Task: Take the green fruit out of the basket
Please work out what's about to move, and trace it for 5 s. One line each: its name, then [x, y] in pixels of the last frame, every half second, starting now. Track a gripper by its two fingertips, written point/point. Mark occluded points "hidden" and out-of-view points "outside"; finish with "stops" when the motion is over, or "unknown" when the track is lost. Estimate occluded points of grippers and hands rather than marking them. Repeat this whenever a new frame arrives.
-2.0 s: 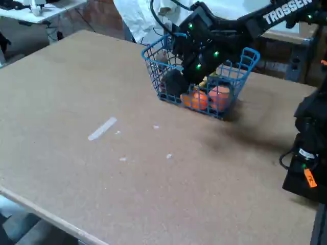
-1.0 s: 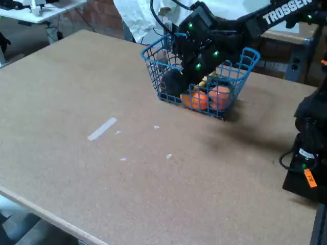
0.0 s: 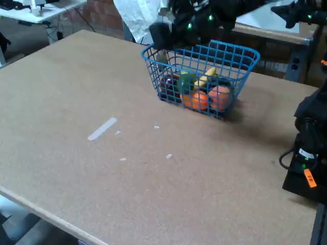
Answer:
gripper: [156, 49]/[162, 48] [181, 19]/[189, 23] [193, 27]/[206, 33] [186, 45]/[210, 55] [193, 55]/[216, 66] [182, 64]/[206, 71] [178, 74]/[202, 80] [178, 79]/[201, 85] [178, 81]/[201, 87] [184, 81]/[194, 83] [184, 81]/[195, 83]

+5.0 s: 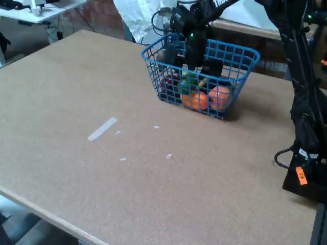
dark green avocado-like fruit: [188, 84] [192, 74] [204, 52] [208, 24] [168, 33] [127, 42] [123, 72] [127, 107] [131, 142] [129, 144] [128, 146]
gripper: [184, 81]/[195, 83] [189, 69]/[199, 71] [201, 47]/[212, 49] [203, 17]/[214, 20] outside/[181, 1] [116, 26]/[128, 26] [100, 73]/[110, 69] [109, 118]/[118, 111] [119, 142]/[127, 135] [117, 148]/[126, 141] [115, 146]/[124, 139]

